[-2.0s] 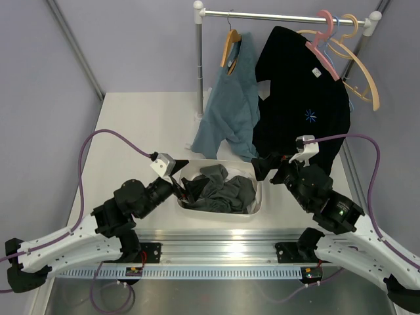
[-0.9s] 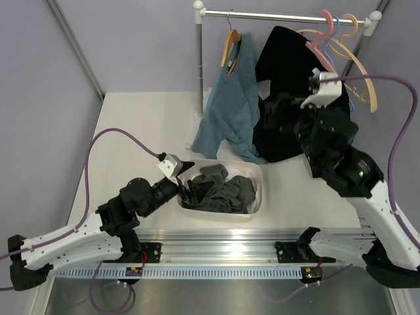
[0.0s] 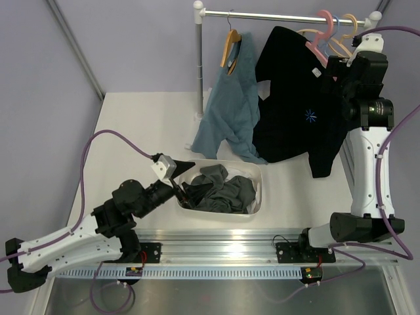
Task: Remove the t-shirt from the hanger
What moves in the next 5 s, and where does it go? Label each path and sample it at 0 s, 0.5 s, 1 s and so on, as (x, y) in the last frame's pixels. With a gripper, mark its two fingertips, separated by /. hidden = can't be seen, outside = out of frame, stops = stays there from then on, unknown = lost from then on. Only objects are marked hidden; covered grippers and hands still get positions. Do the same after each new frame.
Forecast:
black t-shirt: (301, 104) (300, 104) (298, 104) (296, 104) (295, 104) (294, 105) (297, 105) (295, 107) (295, 121) (301, 122) (283, 134)
pink plastic hanger: (316, 63) (315, 63) (315, 63) (314, 64) (314, 64) (318, 63) (322, 58) (319, 58) (319, 84) (317, 80) (292, 112)
robot's left gripper: (195, 163)/(212, 183) (195, 163)/(212, 182) (195, 163)/(212, 182) (195, 163)/(212, 182) (195, 163)/(212, 182) (195, 163)/(212, 182) (195, 164)/(212, 183) (195, 164)/(212, 183) (191, 161)/(208, 180) (157, 159)/(167, 188) (139, 167)/(148, 197)
robot's right gripper: (330, 79)/(360, 83) (317, 86)/(344, 86) (317, 90)/(338, 89) (317, 89)/(332, 88) (316, 88)/(325, 89) (320, 86)/(322, 86) (327, 76)/(328, 76) (325, 80)/(327, 80) (326, 110)/(328, 110) (337, 114)/(339, 114) (349, 155)/(351, 153)

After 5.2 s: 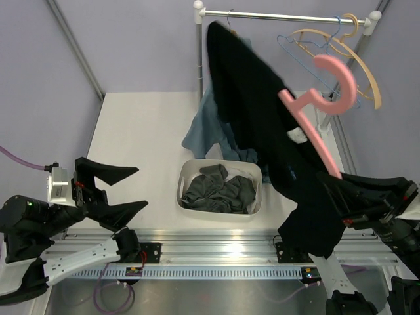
black t-shirt: (277, 138) (223, 188) (238, 197) (226, 204) (226, 204) (224, 203) (204, 201) (187, 195) (200, 178) (213, 167) (217, 166)
pink plastic hanger: (283, 123) (237, 177) (233, 174) (225, 193) (226, 192) (222, 188) (190, 182) (170, 176) (173, 159) (181, 137) (181, 117)
robot's left gripper: (138, 169)/(147, 200) (117, 169)/(125, 204) (179, 153)/(186, 189) (221, 146)/(222, 184) (246, 168)/(243, 187) (247, 176)/(247, 176) (209, 163)/(209, 163) (178, 155)/(178, 156) (160, 135)/(160, 135) (153, 134)/(153, 134) (133, 123)/(133, 123)
robot's right gripper: (324, 169)/(326, 167) (294, 203)/(295, 201) (278, 193)/(279, 191) (277, 209)/(277, 207) (277, 206)/(277, 204) (277, 202)/(277, 199) (273, 193)/(279, 169) (274, 178)/(275, 176) (285, 127)/(285, 127) (300, 112)/(300, 112) (287, 122)/(287, 122)

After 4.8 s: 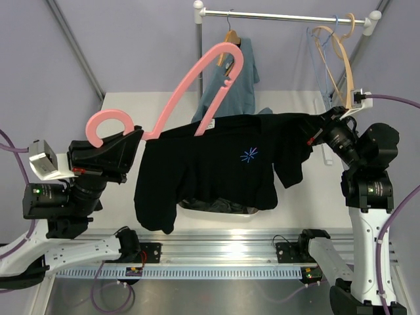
black t-shirt: (218, 164) (216, 169) (221, 171) (230, 183) (265, 176) (300, 167) (335, 164) (359, 159) (321, 149) (312, 172) (304, 175)
pink plastic hanger: (178, 122) (186, 110) (197, 110) (189, 92) (149, 107) (154, 131) (162, 139) (170, 147) (180, 153) (185, 156) (195, 176)
robot's left gripper: (139, 127)/(139, 128) (142, 122)/(142, 122) (155, 122)/(155, 122) (144, 112)/(144, 113) (81, 129)/(81, 129) (118, 137)/(118, 137) (130, 141)/(130, 141) (146, 146)/(146, 146) (156, 149)/(156, 149) (161, 149)/(161, 149) (184, 161)/(184, 161)
robot's right gripper: (295, 115)/(295, 115) (282, 125)/(282, 125) (279, 132)/(279, 132) (276, 139)/(276, 139) (316, 110)/(316, 110) (375, 97)/(375, 97) outside (391, 71)/(391, 71) (358, 69)/(358, 69) (333, 145)/(333, 145) (296, 148)/(313, 161)

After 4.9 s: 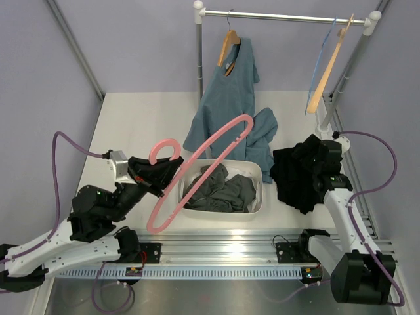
pink plastic hanger: (195, 173) (194, 200) (196, 217) (197, 222) (197, 222) (198, 219) (224, 200) (260, 177) (278, 136) (287, 81) (282, 76)
robot's left gripper: (182, 157)/(182, 158) (191, 183)/(191, 183) (202, 200)/(202, 200) (207, 205)/(207, 205) (207, 205)/(207, 205) (203, 200)/(203, 201) (185, 170)/(194, 196) (161, 154)/(181, 168) (187, 167)/(208, 179) (188, 171)/(209, 182) (187, 174)/(207, 185)
robot's right gripper: (296, 148)/(313, 162) (277, 156)/(293, 148) (254, 184)/(250, 158) (222, 208)/(220, 189) (221, 211)/(219, 194) (220, 212)/(220, 211) (228, 202)/(228, 201) (277, 179)/(277, 179) (284, 138)/(284, 138) (290, 78)/(290, 78) (295, 62)/(296, 62)

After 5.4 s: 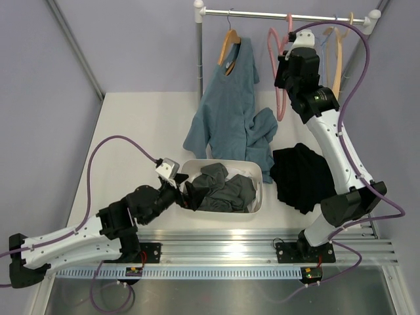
black t-shirt: (304, 177) (304, 177) (304, 177) (304, 177) (304, 177) (304, 177) (302, 177) (312, 168) (313, 147) (292, 129) (254, 128)
pink plastic hanger: (279, 72) (277, 62) stops
robot's left gripper: (189, 175)/(208, 187) (186, 175)/(205, 187) (186, 175)/(205, 187) (185, 174)/(204, 186) (182, 172)/(203, 184) (177, 172)/(196, 184) (178, 172)/(197, 185) (174, 171)/(194, 183) stops
robot's right gripper: (281, 71)/(282, 71) (280, 58)/(281, 58) (274, 62)/(287, 63) (285, 65)/(314, 69) (298, 150)/(322, 160) (290, 171)/(310, 185) (287, 167)/(299, 178) (307, 158)/(308, 159) (330, 135)/(332, 136) (312, 101)/(313, 101) (268, 101)/(269, 101)

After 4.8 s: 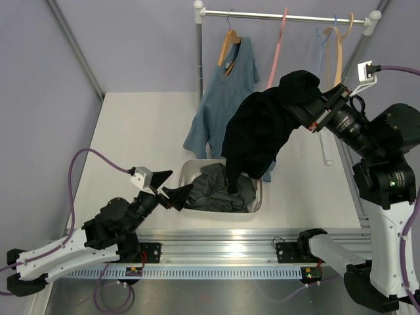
black t-shirt: (267, 125) (250, 129) (249, 137) (241, 156) (229, 172) (223, 176) (222, 183) (225, 184) (225, 183) (225, 184) (224, 187)
robot's left gripper: (173, 171)/(192, 183) (173, 171)/(192, 183) (170, 170)/(190, 182) (169, 170)/(188, 181) (168, 169)/(188, 180) (167, 169)/(187, 180) (166, 169)/(186, 179) stops
robot's right gripper: (283, 99)/(283, 99) (259, 111)/(260, 111) (260, 115)/(261, 114) (253, 137)/(253, 136) (234, 155)/(235, 155) (216, 169)/(217, 168) (216, 185)/(218, 185) (220, 186)/(234, 183) (236, 174)/(245, 172) (230, 157)/(237, 157) (224, 179)/(229, 178)

